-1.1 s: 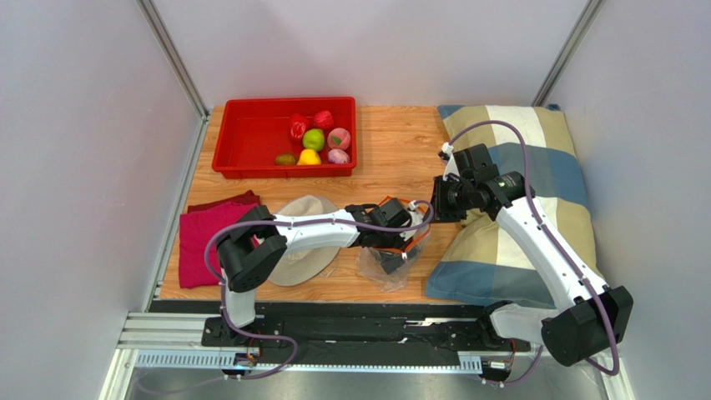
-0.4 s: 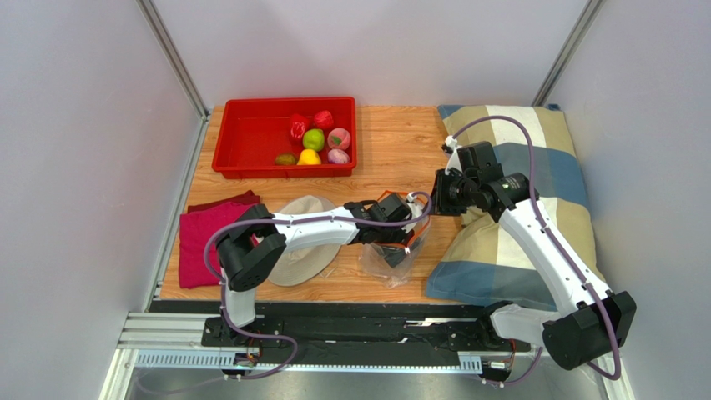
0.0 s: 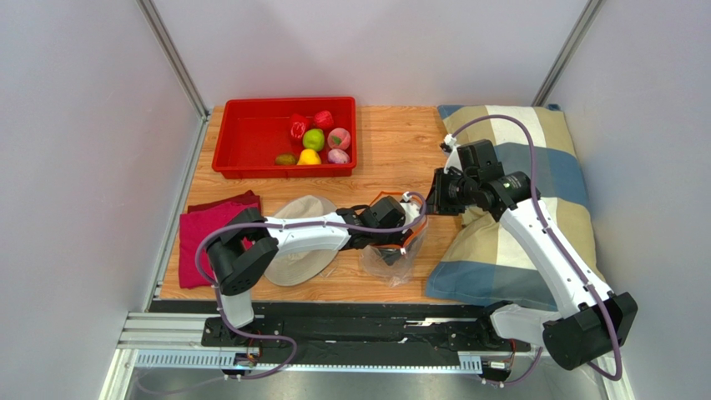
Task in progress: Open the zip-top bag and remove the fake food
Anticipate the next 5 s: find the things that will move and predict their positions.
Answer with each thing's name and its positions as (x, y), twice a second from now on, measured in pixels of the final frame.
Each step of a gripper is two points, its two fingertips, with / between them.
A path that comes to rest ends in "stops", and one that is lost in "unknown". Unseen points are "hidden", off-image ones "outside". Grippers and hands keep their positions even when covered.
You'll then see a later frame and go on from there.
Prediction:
clear zip-top bag with orange zipper: (393, 240) (404, 235) (405, 233) (408, 234) (407, 233) (392, 237) (389, 256) (387, 256) (413, 248) (414, 242) (417, 218)
dark red fake apple: hidden hidden hidden hidden hidden (414, 224) (419, 222) (427, 177) (414, 153) (306, 118) (273, 141)
robot's left gripper: (383, 238)/(399, 255) (391, 227)/(406, 243) (398, 228)/(415, 245) (402, 230)/(419, 247) (401, 230)/(417, 246) (397, 216)/(413, 236) (402, 215)/(415, 235) (412, 181)/(429, 195) (414, 160)/(430, 167) (298, 128)/(314, 115) (266, 150)/(280, 132)
robot's right gripper: (422, 211)/(422, 211) (429, 209)/(429, 209) (429, 215)/(429, 215) (429, 217)/(429, 217) (430, 218)/(430, 218) (442, 221)/(442, 221) (447, 228)/(447, 228) (438, 229)/(438, 229) (449, 221)/(449, 221) (447, 216)/(447, 216) (440, 195)/(440, 195)

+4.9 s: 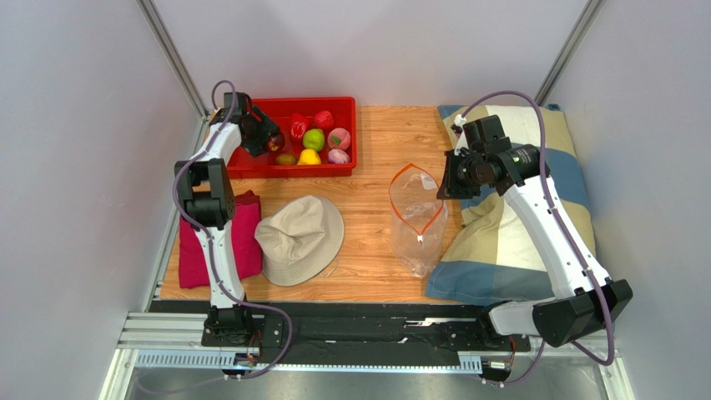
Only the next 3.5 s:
clear zip-top bag with orange zipper: (418, 218) (409, 214) (406, 211) (409, 211) (395, 209) (357, 205) stops
robot's left gripper: (267, 150)/(280, 132) (258, 152)/(279, 135) (313, 190)/(341, 185) (342, 288)/(366, 299) (359, 296)/(385, 311) (347, 295)/(373, 307) (321, 283)/(348, 288) (320, 277)/(345, 285)
robot's right gripper: (440, 196)/(440, 196) (425, 180)/(425, 180) (408, 169)/(438, 175) (452, 212)/(489, 216) (418, 221)/(440, 218) (385, 218)/(410, 212) (375, 247)/(399, 241) (382, 265)/(413, 260)

